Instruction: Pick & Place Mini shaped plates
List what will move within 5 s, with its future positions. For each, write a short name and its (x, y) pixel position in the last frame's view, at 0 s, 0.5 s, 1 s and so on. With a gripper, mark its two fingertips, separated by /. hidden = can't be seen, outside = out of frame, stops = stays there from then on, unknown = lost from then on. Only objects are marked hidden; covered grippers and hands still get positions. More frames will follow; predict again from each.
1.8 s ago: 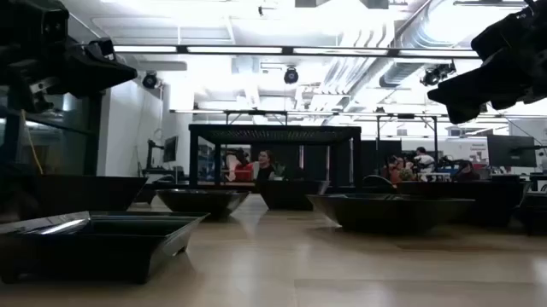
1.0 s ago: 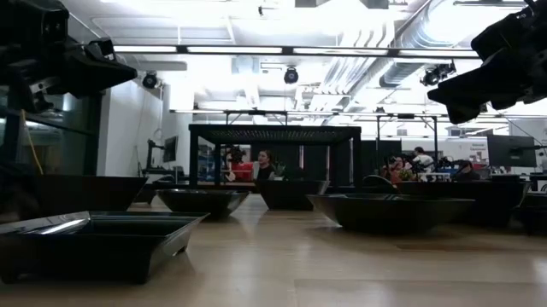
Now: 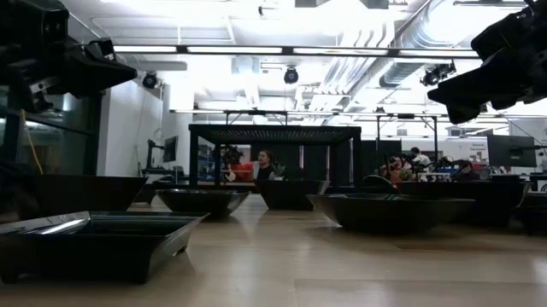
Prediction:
shallow black oval dish: (480, 212) (480, 212) (480, 212) (480, 212) (480, 212) (480, 212) (480, 212) (480, 212) (480, 212) (480, 212) (472, 199)
robot's right gripper: (437, 91)/(428, 97) (437, 91)/(428, 97) (437, 91)/(428, 97) (440, 83)/(431, 92) (442, 89)/(440, 100) (473, 127)/(481, 137) (508, 164)/(514, 170) (495, 176)/(496, 180) (501, 188)/(501, 191) (489, 204)/(488, 206) (490, 209)/(490, 210)

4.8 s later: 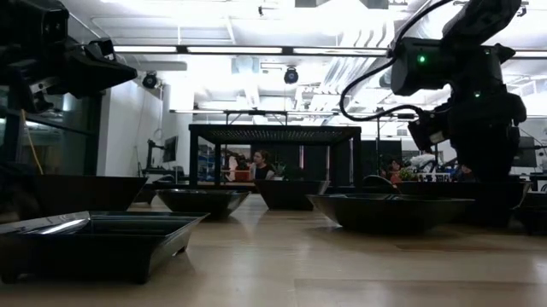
shallow black oval dish: (480, 212) (459, 179) (438, 145) (396, 123) (349, 104) (320, 100) (317, 113) (315, 116) (315, 119) (315, 122) (315, 124)
robot's right gripper: (490, 209)/(490, 211) (489, 205)/(489, 205) (451, 150)/(451, 150) (399, 99)/(399, 100) (350, 93)/(350, 93) (330, 102)/(331, 103) (326, 114)/(326, 114) (327, 118)/(327, 119) (325, 130)/(326, 130) (325, 129)/(326, 130) (325, 119)/(330, 124)

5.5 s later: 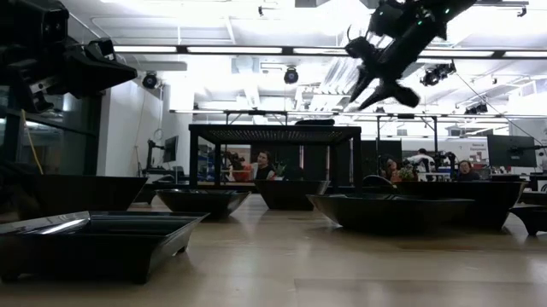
robot's right gripper: (349, 103)/(356, 110) (395, 103)/(401, 108) (421, 121)/(424, 122) (432, 161)/(435, 159) (432, 177)/(433, 172) (427, 190)/(429, 184) (420, 191)/(422, 186) (424, 203)/(427, 198) (424, 198)/(425, 195) (423, 193)/(423, 193) (427, 180)/(427, 180)

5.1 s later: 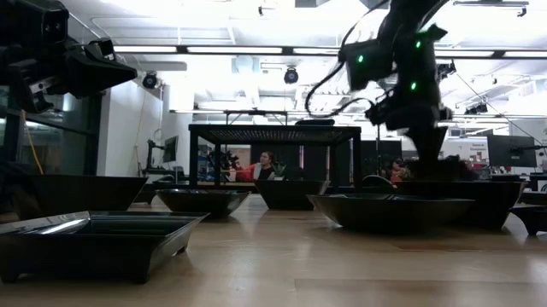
black square mini bowl: (436, 173) (435, 107) (403, 63) (376, 61) (323, 64) (284, 75) (273, 96) (269, 112) (268, 117) stops
robot's right gripper: (432, 170)/(432, 170) (429, 103)/(429, 103) (397, 56)/(397, 56) (371, 53)/(371, 53) (322, 60)/(322, 60) (282, 73)/(282, 73) (272, 101)/(272, 101) (268, 112)/(268, 111) (267, 120)/(267, 120) stops

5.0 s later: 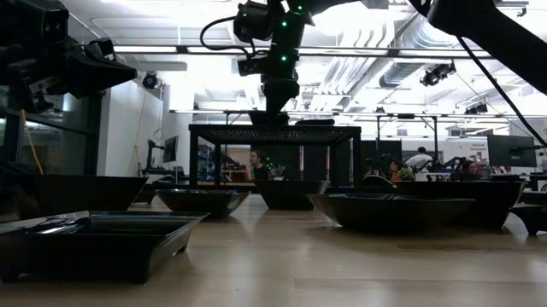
robot's right gripper: (270, 122)/(270, 121) (270, 121)/(269, 117) (287, 78)/(288, 77) (314, 44)/(315, 50) (316, 30)/(317, 38) (378, 48)/(378, 58) (465, 104)/(462, 114) (488, 148)/(490, 162) (492, 162)/(498, 175) (492, 193)/(500, 202) (486, 203)/(492, 211)

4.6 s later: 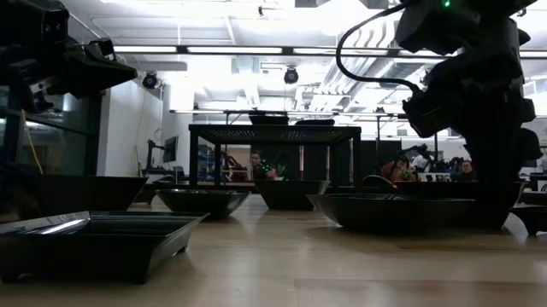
black square mini bowl: (460, 204) (460, 204) (460, 204) (456, 198) (416, 115) (374, 29) (319, 32) (276, 47) (268, 69) (269, 87) (271, 100)
robot's right gripper: (487, 193)/(495, 202) (485, 204)/(492, 212) (482, 204)/(487, 211) (480, 198)/(480, 199) (451, 122)/(451, 123) (394, 50)/(394, 50) (336, 43)/(336, 43) (286, 56)/(286, 56) (279, 76)/(279, 76) (279, 95)/(279, 95) (284, 103)/(285, 103)

